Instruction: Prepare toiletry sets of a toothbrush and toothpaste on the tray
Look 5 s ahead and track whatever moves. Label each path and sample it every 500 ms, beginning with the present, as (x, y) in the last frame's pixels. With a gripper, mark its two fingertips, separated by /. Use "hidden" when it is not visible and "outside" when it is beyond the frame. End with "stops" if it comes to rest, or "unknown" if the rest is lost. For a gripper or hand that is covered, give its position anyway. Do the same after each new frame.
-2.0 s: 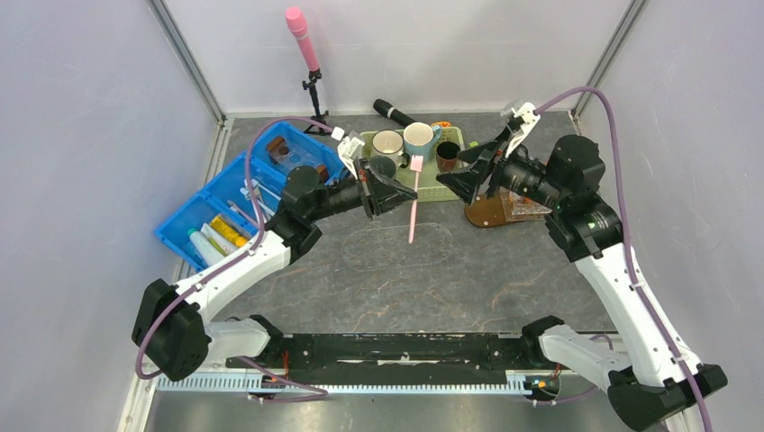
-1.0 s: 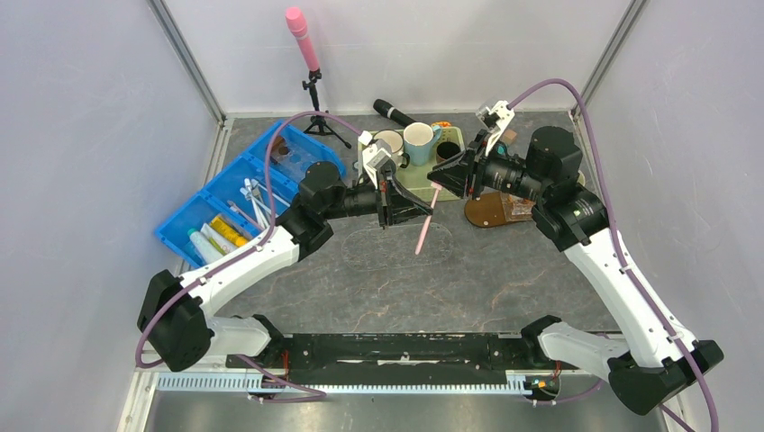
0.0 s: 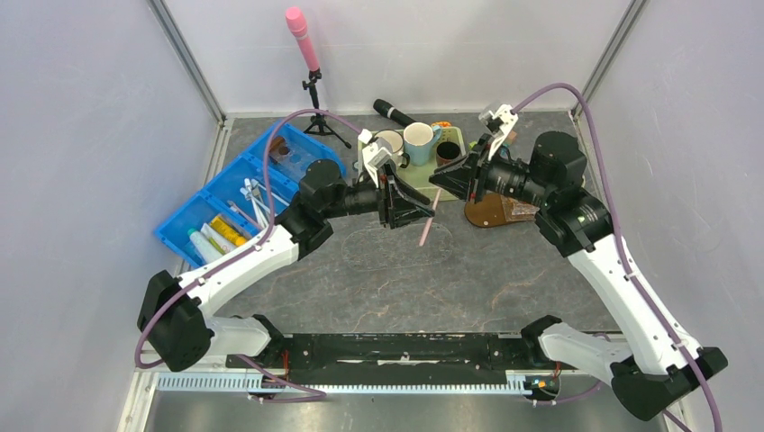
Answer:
pink toothbrush: (432, 210) (478, 206) (519, 214) (541, 214) (544, 208) (552, 197) (559, 193) (559, 194) (557, 197) stops
robot's left gripper: (430, 201)/(435, 213) (371, 172)/(399, 190) (281, 167)/(321, 167) (259, 175)/(299, 169) (254, 178)/(294, 171) stops
robot's right gripper: (431, 175)/(434, 172) (481, 173)/(486, 172) (541, 191)/(546, 192) (583, 198)/(587, 202) (586, 193)/(591, 196) (602, 181)/(606, 184) (601, 183)/(605, 186) (592, 180)/(596, 183) (586, 182)/(590, 185) (579, 179)/(583, 181) (569, 180)/(573, 182)

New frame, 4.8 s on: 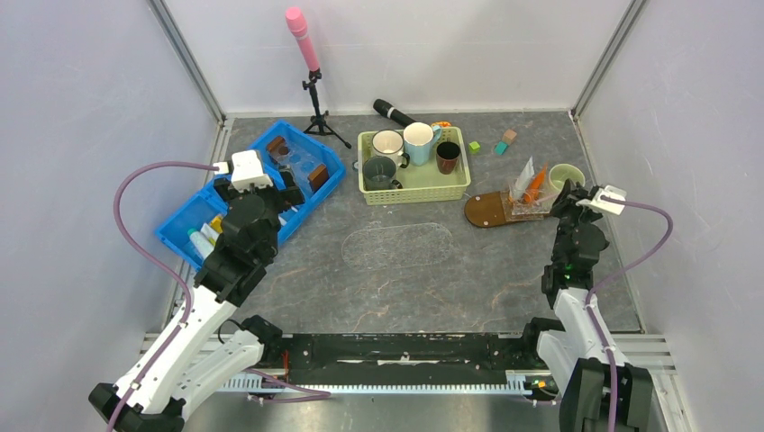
robot's left gripper: (250, 179)/(290, 170) (249, 178)/(289, 170) (248, 179)/(288, 170) (248, 179)/(288, 170) (247, 179)/(287, 170) (247, 179)/(287, 170) (252, 179)/(292, 171) (238, 191)/(272, 176) (244, 193)/(265, 182) (253, 206)/(265, 199) (262, 208)/(264, 206)
robot's right gripper: (570, 179)/(575, 181) (564, 181)/(569, 182) (560, 180)/(565, 181) (560, 180)/(565, 181) (557, 181)/(567, 183) (550, 178)/(583, 185) (563, 155)/(606, 163) (552, 163)/(594, 171) (563, 167)/(609, 177) stops

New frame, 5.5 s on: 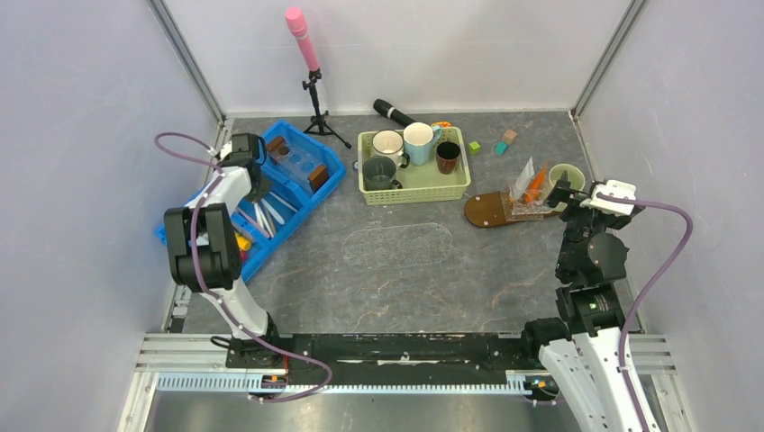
light blue toothbrush: (264, 204) (260, 192) (290, 181) (338, 179) (390, 200) (425, 215) (430, 215) (433, 215) (434, 215) (453, 208) (499, 195)
robot's left gripper: (259, 197)/(260, 197) (254, 183)/(255, 183) (275, 160)/(276, 159) (342, 176)/(344, 177) (393, 201)/(394, 202) (425, 218)/(425, 219) (431, 215)/(431, 216) (430, 211)/(431, 213) (424, 199)/(438, 222) (413, 193)/(435, 223) (382, 180)/(412, 207)
robot's right gripper: (565, 170)/(611, 181) (558, 170)/(605, 178) (538, 166)/(585, 163) (504, 174)/(545, 158) (472, 187)/(500, 170) (452, 197)/(472, 182) (445, 204)/(460, 195) (446, 202)/(451, 199) (446, 204)/(451, 202) (461, 199)/(467, 196) (500, 188)/(509, 186)

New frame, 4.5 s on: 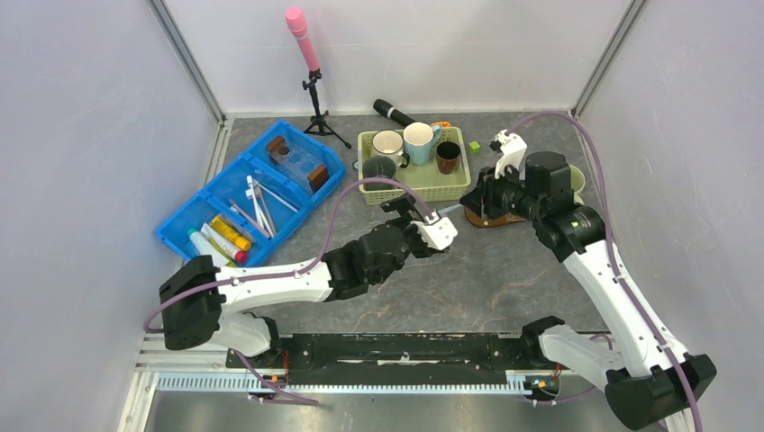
light blue toothbrush: (454, 208) (500, 195) (531, 194) stops
robot's left gripper: (413, 193)/(435, 223) (381, 180)/(411, 206) (304, 165)/(344, 174) (247, 176)/(289, 171) (244, 182)/(285, 175) stops
robot's right gripper: (462, 199)/(468, 196) (501, 188)/(509, 186) (531, 191)/(541, 190) (535, 197)/(544, 197) (530, 198)/(539, 198) (525, 197)/(534, 197) stops

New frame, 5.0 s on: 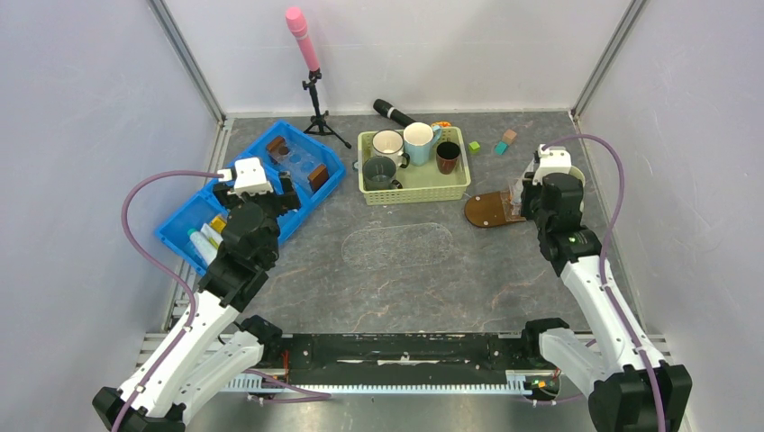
light blue toothbrush: (529, 195) (529, 195) (530, 194) (529, 195) (522, 195) (508, 198) stops
robot's right gripper: (525, 193)/(533, 193) (525, 193)/(533, 193) (528, 191)/(536, 190) (527, 192)/(535, 192) (526, 193)/(536, 193) (523, 192)/(542, 192) (523, 184)/(545, 183) (520, 197)/(538, 196) (520, 203)/(536, 203) (521, 208)/(536, 210) (521, 210)/(534, 211)

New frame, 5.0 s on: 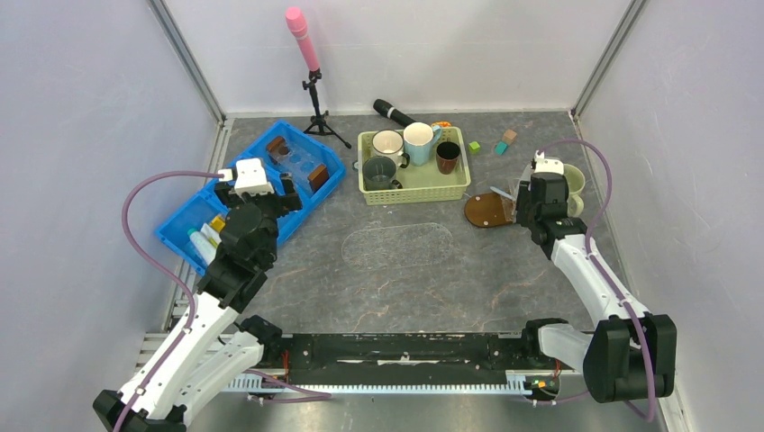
light blue toothbrush: (511, 198) (511, 198) (511, 198) (513, 198) (517, 197) (521, 197) (526, 197) stops
robot's right gripper: (521, 210)/(533, 212) (519, 207)/(530, 208) (521, 206)/(527, 206) (523, 205)/(528, 206) (526, 203)/(532, 204) (531, 202)/(537, 203) (536, 200)/(542, 200) stops

